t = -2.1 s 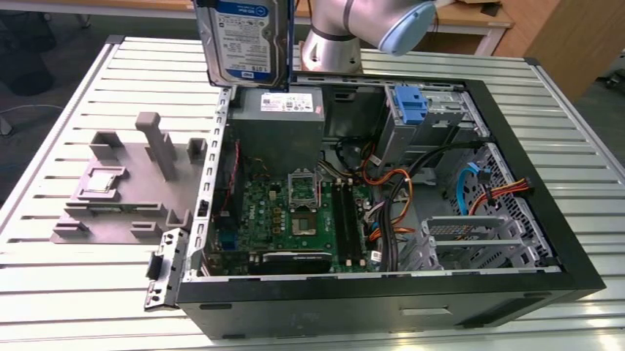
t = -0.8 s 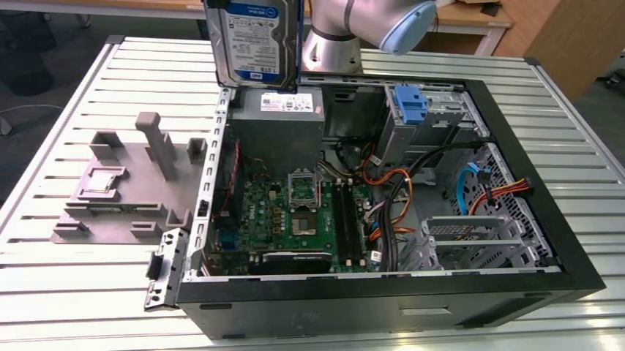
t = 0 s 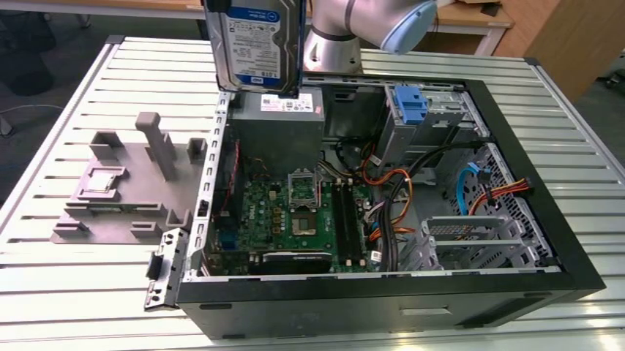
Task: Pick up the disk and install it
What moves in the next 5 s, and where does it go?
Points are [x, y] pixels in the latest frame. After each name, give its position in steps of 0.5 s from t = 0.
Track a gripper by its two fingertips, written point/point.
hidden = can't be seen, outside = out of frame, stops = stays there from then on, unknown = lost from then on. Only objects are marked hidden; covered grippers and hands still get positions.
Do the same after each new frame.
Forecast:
hard disk in blue caddy: [256, 39] [259, 41] [263, 42] [265, 42] [266, 42] [267, 42] [267, 42] [267, 42] [266, 43] [266, 47] [270, 49]
gripper: [223, 11]/outside [225, 13]/[231, 1] [231, 13]/[237, 1] [232, 14]/[238, 2] [233, 14]/[238, 2] [234, 14]/[238, 2] [234, 14]/[239, 2] [234, 14]/[239, 2] [234, 16]/[238, 3] [233, 20]/[238, 8] [236, 23]/[240, 10]

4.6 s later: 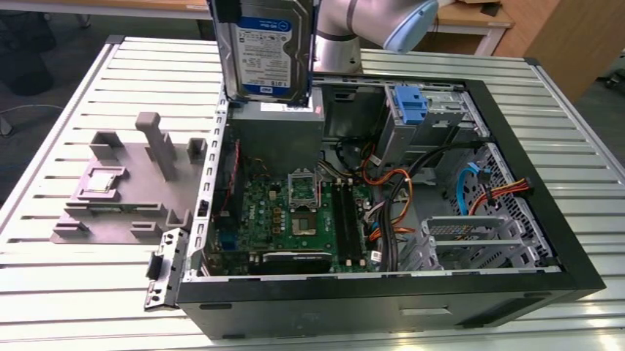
hard disk in blue caddy: [266, 48] [271, 49] [277, 50] [285, 50] [292, 51] [300, 51] [308, 52] [315, 52] [318, 52] stops
gripper: [233, 21]/[238, 8] [237, 23]/[241, 10] [246, 23]/[250, 11] [254, 24]/[257, 11] [261, 24]/[264, 11] [270, 25]/[272, 12] [278, 25]/[280, 12] [285, 25]/[287, 13] [292, 26]/[294, 13] stops

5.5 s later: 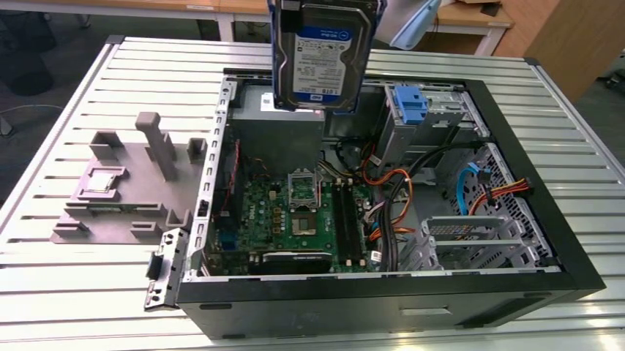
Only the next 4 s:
hard disk in blue caddy: [323, 57] [327, 58] [330, 60] [333, 62] [337, 64] [340, 64] [344, 64] stops
gripper: [294, 31]/[295, 18] [294, 35]/[296, 22] [294, 39]/[296, 26] [297, 41]/[298, 27] [306, 42]/[307, 28] [314, 42]/[315, 28] stops

